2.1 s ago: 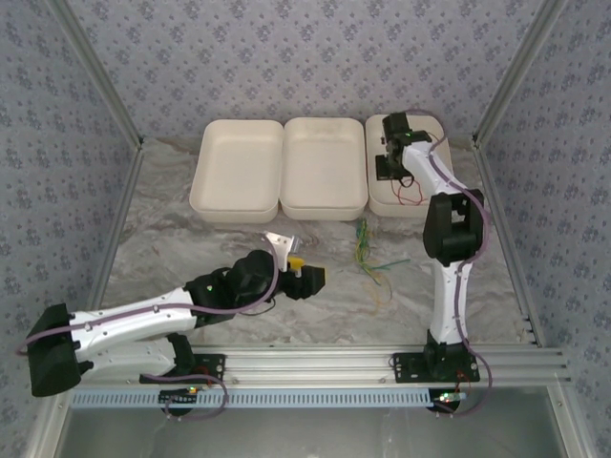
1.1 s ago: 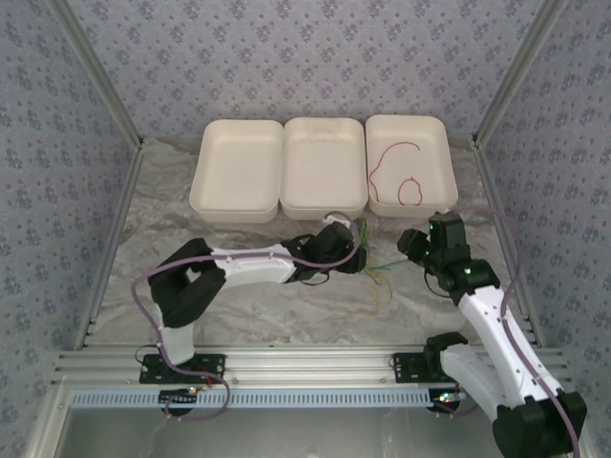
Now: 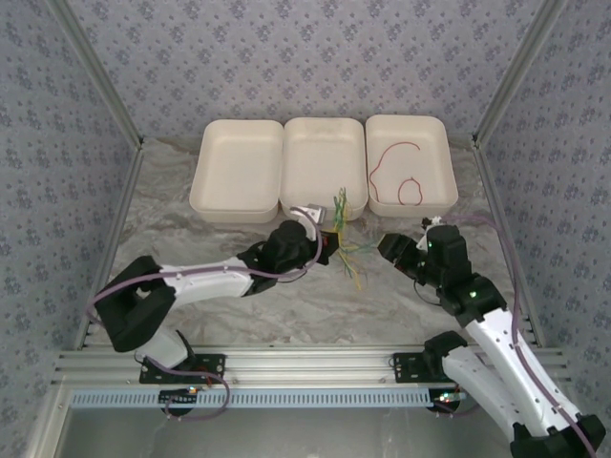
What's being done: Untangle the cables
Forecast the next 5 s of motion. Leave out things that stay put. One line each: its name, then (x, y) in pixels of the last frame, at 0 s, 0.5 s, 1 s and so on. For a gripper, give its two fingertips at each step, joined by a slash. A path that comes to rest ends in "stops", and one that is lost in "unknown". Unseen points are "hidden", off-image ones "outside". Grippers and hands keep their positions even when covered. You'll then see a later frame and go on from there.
green cable: (347, 229) (337, 218) (326, 210) (330, 213) (334, 217) (338, 220) (335, 227) (326, 233) (317, 233) (309, 241) (301, 250)
green cable: (342, 224) (333, 213) (319, 203) (323, 205) (327, 207) (331, 209) (327, 216) (319, 225) (311, 226) (293, 237) (276, 248)
yellow cable: (347, 240) (338, 233) (321, 225) (320, 227) (325, 227) (331, 227) (329, 232) (322, 238) (313, 236) (294, 241) (274, 247)
yellow cable: (348, 238) (338, 229) (324, 220) (324, 220) (328, 221) (333, 223) (330, 231) (323, 240) (316, 238) (301, 241) (287, 245)
robot's left gripper: (338, 235)/(339, 235) (332, 228)/(333, 228) (317, 215)/(318, 215) (318, 218)/(319, 218) (313, 220)/(314, 221) (307, 216)/(309, 218) (287, 199)/(301, 206) (295, 198)/(304, 188) (301, 208)/(307, 200) (302, 216)/(302, 215) (256, 229)/(256, 229)
robot's right gripper: (381, 242)/(392, 251) (348, 237)/(358, 246) (354, 199)/(370, 202) (320, 194)/(330, 196) (323, 202)/(323, 202) (325, 203)/(326, 203) (336, 201)/(336, 201) (320, 221)/(320, 220) (315, 215)/(315, 214) (315, 222)/(315, 221) (325, 235)/(344, 226)

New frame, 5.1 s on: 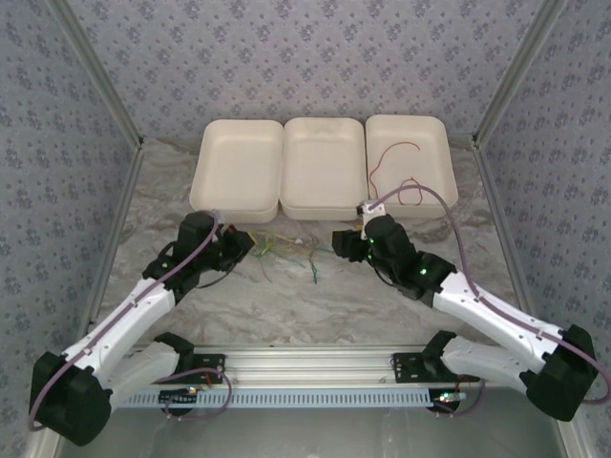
green cable: (300, 252) (299, 255) (298, 255) (330, 250) (369, 241) (337, 245) (310, 253) (307, 249) (313, 238) (319, 226) (319, 210)
green cable: (272, 250) (267, 257) (267, 256) (259, 254) (255, 254) (265, 262) (267, 267) stops
yellow cable: (270, 248) (267, 256) (267, 255) (258, 255) (254, 256) (268, 260) (273, 262) stops
yellow cable: (284, 245) (277, 248) (275, 248) (264, 250) (258, 253) (271, 259) stops
robot's left gripper: (254, 241)/(254, 241) (247, 253)/(248, 253) (248, 254)/(249, 254) (234, 251)/(234, 251) (231, 257)/(231, 257) (242, 247)/(256, 237) (269, 232)/(284, 226) (281, 242)/(291, 239) (269, 245)/(270, 245) (283, 254)/(284, 254) (299, 246)/(300, 246)
robot's right gripper: (336, 233)/(356, 230) (315, 265)/(333, 270) (317, 279)/(324, 279) (346, 274)/(347, 274) (392, 254)/(393, 254) (338, 260)/(339, 259) (320, 267)/(321, 266) (314, 271)/(314, 270) (318, 257)/(318, 257) (324, 221)/(325, 221) (331, 196)/(331, 196)

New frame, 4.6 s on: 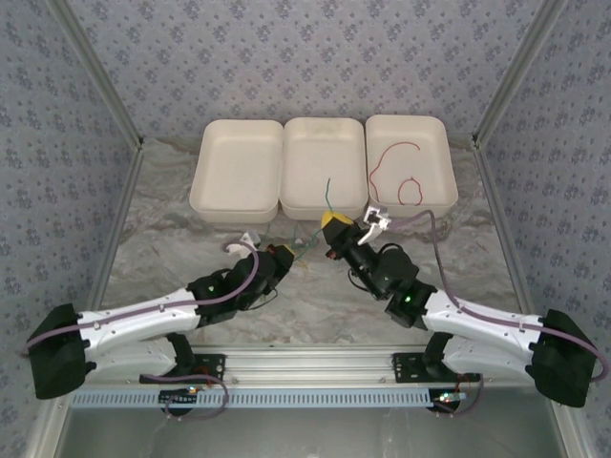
green cable: (320, 224) (319, 207) (318, 219) (309, 235) (306, 243) (305, 250) (323, 242) (323, 241) (298, 208) (298, 241) (302, 248)
robot's left gripper: (289, 252)/(289, 251) (297, 245)/(299, 242) (262, 236)/(272, 225) (277, 259)/(295, 244) (301, 248)/(304, 245) (265, 234)/(265, 233) (265, 219)/(264, 218) (280, 229)/(280, 228) (252, 177)/(253, 176) (279, 196)/(280, 197) (297, 198)/(299, 198)
robot's right gripper: (327, 213)/(327, 213) (325, 191)/(326, 191) (322, 204)/(322, 204) (314, 223)/(314, 223) (309, 227)/(309, 226) (321, 241)/(322, 241) (356, 238)/(356, 238) (379, 216)/(378, 222) (399, 204)/(421, 204) (318, 217)/(340, 192) (286, 246)/(297, 221)

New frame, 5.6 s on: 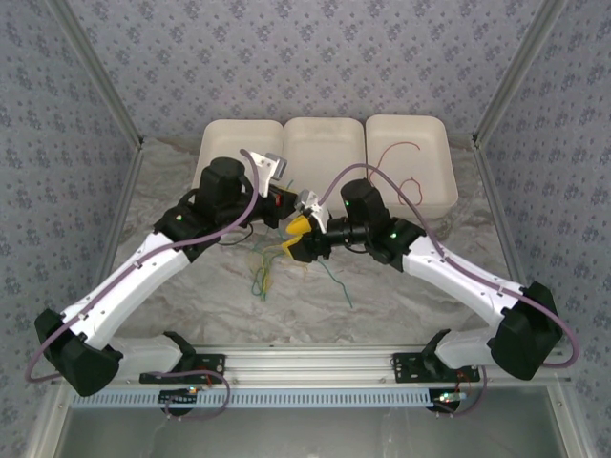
green cable: (307, 248) (313, 245) (315, 243) (287, 221) (266, 203) (267, 206) (269, 209) (266, 208) (262, 205) (253, 198) (246, 193)
robot's left gripper: (298, 196)/(299, 197) (298, 191)/(299, 191) (298, 187)/(299, 187) (233, 171)/(261, 168) (236, 216)/(251, 212) (244, 203)/(252, 200) (233, 205)/(248, 200) (247, 210)/(258, 207) (254, 208)/(254, 208) (243, 196)/(244, 196) (228, 170)/(228, 170)
robot's right gripper: (283, 247)/(288, 232) (293, 263)/(299, 246) (293, 255)/(294, 254) (276, 236)/(277, 236) (253, 220)/(253, 220) (248, 227)/(249, 227) (248, 231)/(249, 231) (247, 236)/(248, 236) (246, 238)/(247, 237) (267, 229)/(283, 221) (303, 213)/(324, 205)

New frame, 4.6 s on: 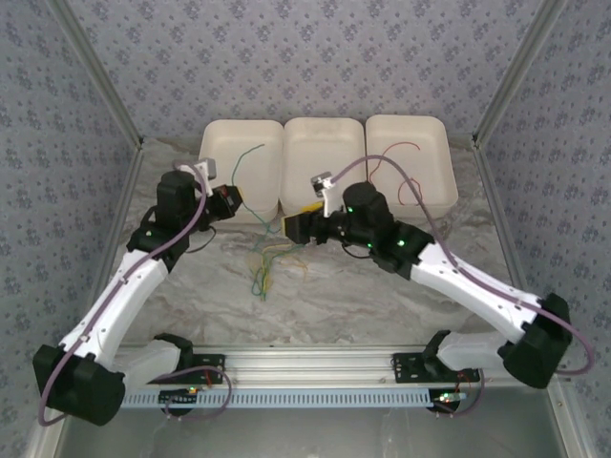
green cable: (251, 198) (244, 192) (238, 187) stops
green cable: (267, 267) (267, 267) (267, 267) (267, 267) (267, 267) (268, 268) (272, 268) (291, 261) (298, 263) (301, 267) (303, 265)
yellow cable: (273, 262) (273, 262) (273, 262) (273, 262) (273, 262) (273, 263) (274, 262) (289, 255) (296, 256) (301, 260) (303, 258)
yellow cable: (274, 261) (274, 261) (274, 261) (274, 261) (274, 261) (274, 262) (275, 262) (291, 256) (299, 257) (305, 261) (308, 259)
robot's left gripper: (239, 192)/(240, 192) (228, 167)/(229, 167) (226, 166)/(226, 166) (211, 161)/(233, 158) (226, 249)/(236, 245) (232, 284)/(242, 278) (239, 280)/(250, 274) (283, 288)/(290, 286) (281, 277)/(289, 277) (283, 279)/(296, 276) (288, 279)/(300, 271)
robot's right gripper: (282, 221)/(301, 212) (304, 219)/(326, 210) (311, 231)/(333, 221) (308, 247)/(328, 243) (278, 273)/(291, 271) (259, 263)/(273, 261) (274, 260)/(274, 260) (290, 245)/(291, 245) (301, 246)/(302, 246) (303, 250)/(303, 250) (308, 250)/(309, 250)

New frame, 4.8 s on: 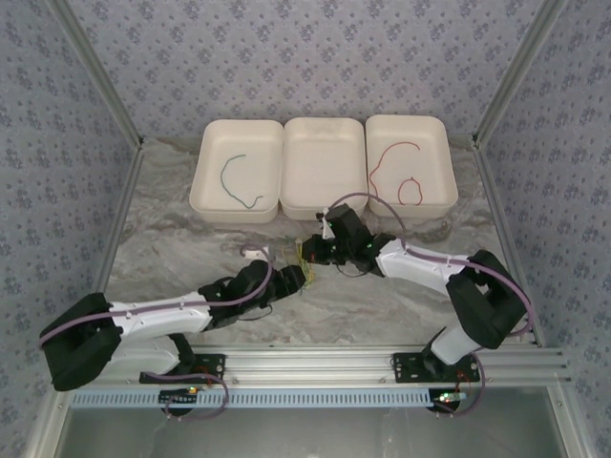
green cable: (303, 268) (303, 258) (303, 254) (301, 258) (299, 262) (300, 265) (313, 258) (340, 263) (366, 267) (378, 274) (376, 276)
yellow cable: (303, 261) (304, 251) (303, 247) (299, 251) (296, 255) (293, 260) (287, 260) (282, 252) (278, 243) (280, 239) (285, 238)
yellow cable: (306, 262) (310, 251) (309, 247) (305, 250) (302, 254) (303, 258) (317, 253) (340, 259) (364, 266) (377, 270) (374, 272)
robot's left gripper: (289, 279)/(303, 273) (282, 269)/(285, 265) (287, 269)/(291, 262) (289, 266)/(292, 259) (288, 264)/(291, 256) (288, 266)/(291, 261) (266, 258)/(267, 258) (241, 263)/(241, 263) (225, 258)/(226, 257) (242, 251)/(242, 251) (254, 247)/(254, 247)
robot's right gripper: (302, 252)/(303, 252) (313, 242)/(314, 242) (307, 232)/(307, 232) (304, 241)/(304, 241) (300, 244)/(300, 244) (297, 249)/(297, 249) (321, 239)/(321, 240) (370, 240)/(371, 240) (404, 239)/(405, 240) (391, 232)/(408, 243) (313, 231)/(332, 238)

